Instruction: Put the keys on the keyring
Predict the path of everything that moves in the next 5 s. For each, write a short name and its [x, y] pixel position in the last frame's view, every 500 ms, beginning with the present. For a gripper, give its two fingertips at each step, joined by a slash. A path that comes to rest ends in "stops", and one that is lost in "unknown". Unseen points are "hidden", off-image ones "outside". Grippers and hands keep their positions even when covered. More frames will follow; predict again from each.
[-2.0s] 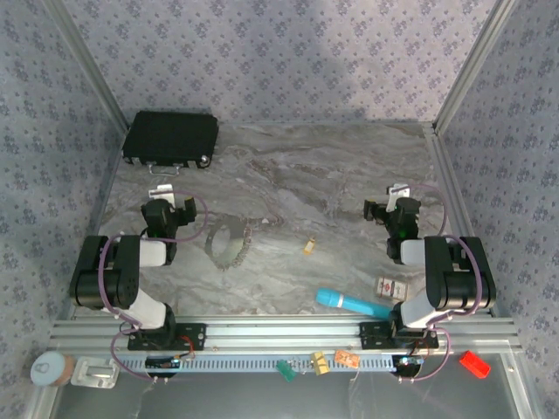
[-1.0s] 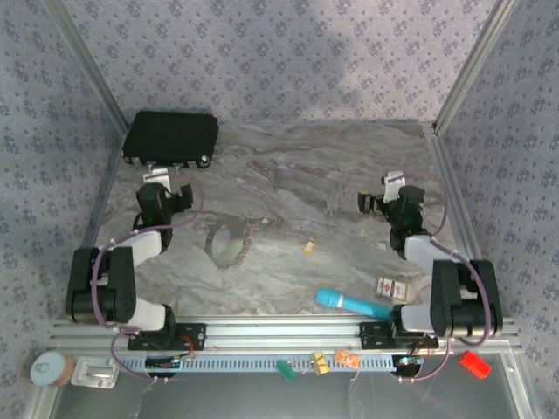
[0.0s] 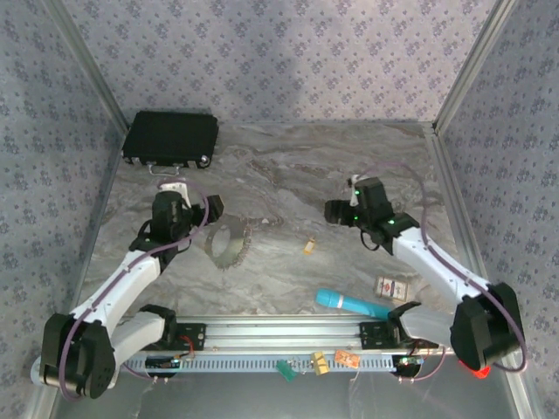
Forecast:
metal keyring plate with small rings: [228, 242] [228, 242] [228, 242] [228, 242] [228, 242] [228, 242] [228, 242] [228, 243] [237, 237] [246, 237] [256, 237]
robot's left gripper: [190, 205]/[216, 199] [192, 233]/[214, 220] [198, 258]/[211, 247] [207, 261]/[218, 254] [209, 261]/[216, 257] [212, 262]/[218, 259] [213, 263]/[217, 260] [215, 263]/[215, 263] [229, 237]/[229, 237] [250, 206]/[250, 206] [258, 208]/[258, 208]
robot's right gripper: [330, 208]/[354, 208] [282, 216]/[299, 211] [275, 215]/[291, 210] [279, 222]/[295, 217] [282, 225]/[298, 220] [281, 226]/[297, 221] [280, 226]/[296, 222] [280, 226]/[296, 221] [283, 216]/[300, 212] [311, 193]/[329, 189] [305, 209]/[321, 197]

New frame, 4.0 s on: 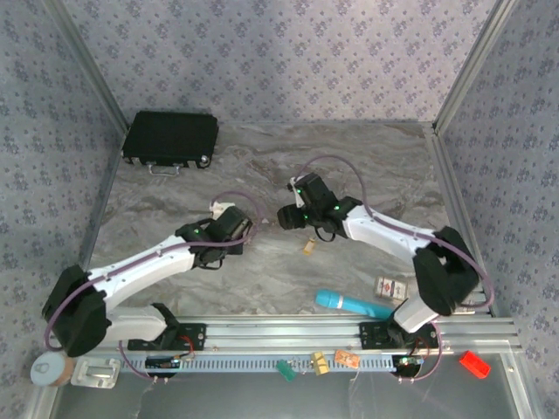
metal keyring plate with small rings: [237, 237] [246, 237] [256, 237] [264, 239] [266, 247] [271, 260] stops
robot's left gripper: [229, 238]/[229, 238] [250, 206]/[250, 206] [257, 208]/[257, 208] [270, 223]/[270, 223] [272, 242]/[272, 242] [271, 249]/[271, 249] [274, 255]/[274, 255] [273, 253]/[273, 253] [274, 254]/[274, 254] [273, 253]/[273, 253] [273, 249]/[273, 254]
robot's right gripper: [283, 217]/[299, 212] [311, 193]/[329, 189] [305, 209]/[321, 197] [294, 217]/[302, 203] [290, 231]/[295, 217] [284, 239]/[288, 227] [278, 252]/[280, 241] [277, 255]/[278, 247] [274, 257]/[275, 250] [273, 257]/[273, 251] [272, 255]/[272, 254]

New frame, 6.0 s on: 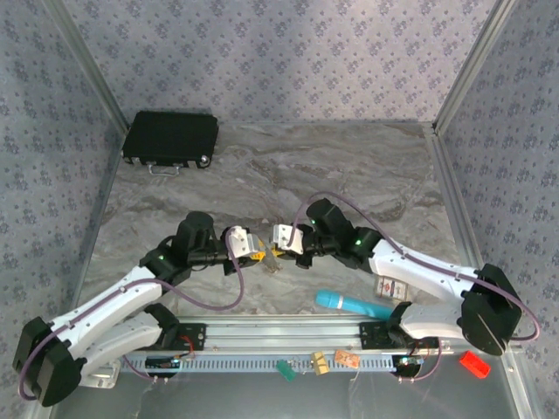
robot's right gripper: [273, 251]/[273, 250] [271, 252]/[271, 252] [271, 251]/[271, 249] [283, 242]/[286, 231] [275, 249]/[276, 240] [272, 251]/[272, 243] [269, 248]/[269, 247] [270, 243]/[270, 243] [269, 246]/[269, 246] [269, 247]/[269, 245] [279, 247]/[280, 238]

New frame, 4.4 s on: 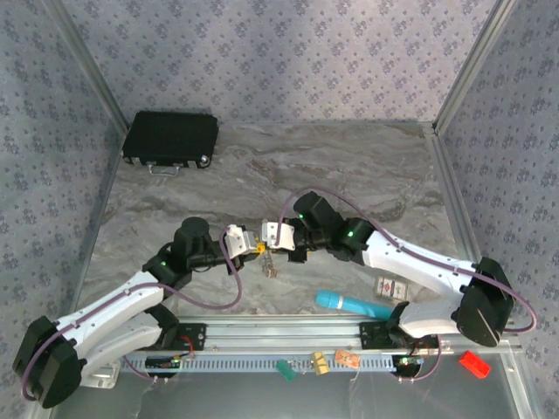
robot's left gripper: [265, 246]/[265, 246] [266, 248]/[266, 248] [266, 248]/[266, 248] [266, 246]/[266, 249] [257, 235]/[261, 245] [261, 242]/[264, 249] [265, 247]/[265, 248] [265, 248]/[265, 248] [265, 248]/[265, 248] [264, 245]/[266, 250] [261, 238]/[264, 246]
robot's right gripper: [268, 246]/[268, 246] [282, 245]/[283, 237] [273, 249]/[273, 242] [270, 247]/[270, 247] [271, 244]/[271, 244] [271, 248]/[271, 248] [270, 247]/[270, 246] [276, 241]/[277, 232] [270, 248]/[271, 239] [268, 246]/[268, 246] [275, 246]/[275, 246]

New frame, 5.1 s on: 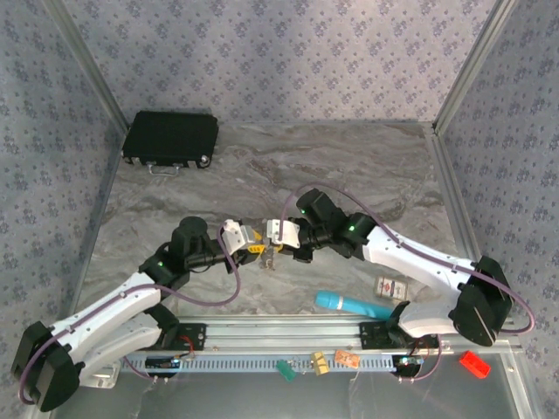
robot's right gripper: [277, 247]/[277, 247] [274, 247]/[274, 247] [277, 245]/[277, 236] [275, 242]/[276, 232] [273, 244]/[273, 235] [275, 247]/[275, 238] [271, 248]/[271, 243] [271, 245]/[271, 245] [275, 248]/[275, 247] [272, 248]/[272, 248] [274, 247]/[274, 240]

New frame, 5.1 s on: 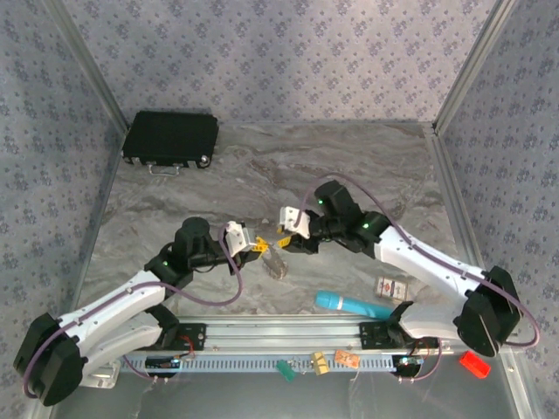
robot's right gripper: [278, 243]/[279, 234] [276, 243]/[276, 234] [276, 245]/[277, 235] [276, 249]/[277, 241] [273, 247]/[273, 242] [271, 246]/[271, 246] [272, 246]/[272, 245] [271, 248]/[271, 248] [289, 238]/[294, 223] [326, 206]/[332, 205] [313, 225]/[321, 224]

